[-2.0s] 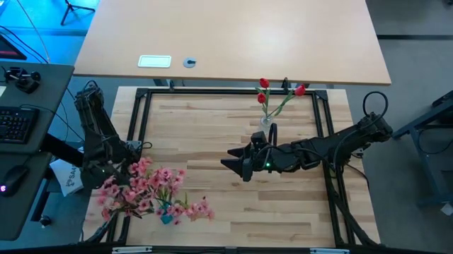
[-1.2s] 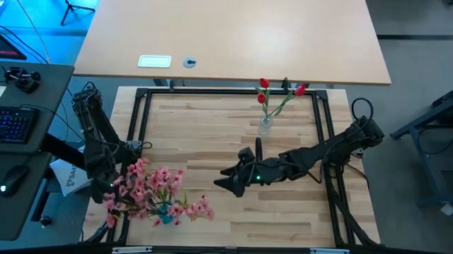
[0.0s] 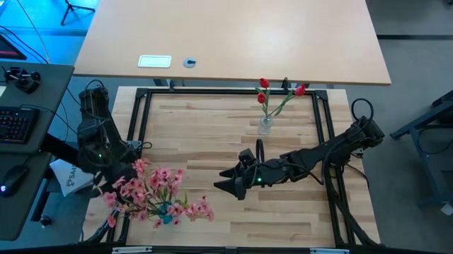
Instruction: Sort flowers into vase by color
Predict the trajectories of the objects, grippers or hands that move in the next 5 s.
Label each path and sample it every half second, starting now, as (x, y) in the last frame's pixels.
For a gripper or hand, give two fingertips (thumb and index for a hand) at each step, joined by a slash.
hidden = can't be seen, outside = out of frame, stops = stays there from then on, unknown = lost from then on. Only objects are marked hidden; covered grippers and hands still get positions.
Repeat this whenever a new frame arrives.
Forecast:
robot's left gripper: (136, 196)/(125, 204) (134, 168)/(122, 177) (132, 131)/(123, 143) (146, 149)/(136, 161) (154, 144)/(145, 155) (163, 132)/(156, 143) (163, 123)/(160, 129) (169, 132)/(169, 132) (174, 137)/(174, 137) (176, 144)/(176, 144) (178, 142)/(178, 142)
robot's right gripper: (214, 184)/(220, 175) (215, 184)/(220, 174) (214, 182)/(220, 171) (211, 165)/(218, 155) (209, 163)/(216, 153) (209, 160)/(216, 152) (209, 153)/(216, 145) (233, 158)/(234, 153) (252, 161)/(252, 161) (251, 158)/(251, 158) (256, 161)/(256, 161)

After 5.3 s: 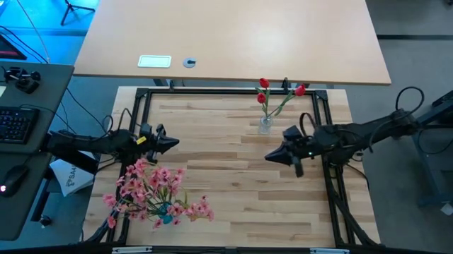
robot's right gripper: (264, 158)/(264, 158) (274, 152)/(274, 152) (276, 167)/(276, 167) (288, 161)/(288, 161) (282, 165)/(282, 165) (283, 163)/(283, 163) (286, 152)/(286, 152) stops

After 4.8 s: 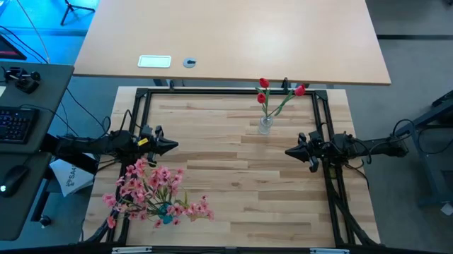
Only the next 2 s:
human hand: outside (0, 199)/(5, 191) (0, 181)/(13, 168) stops

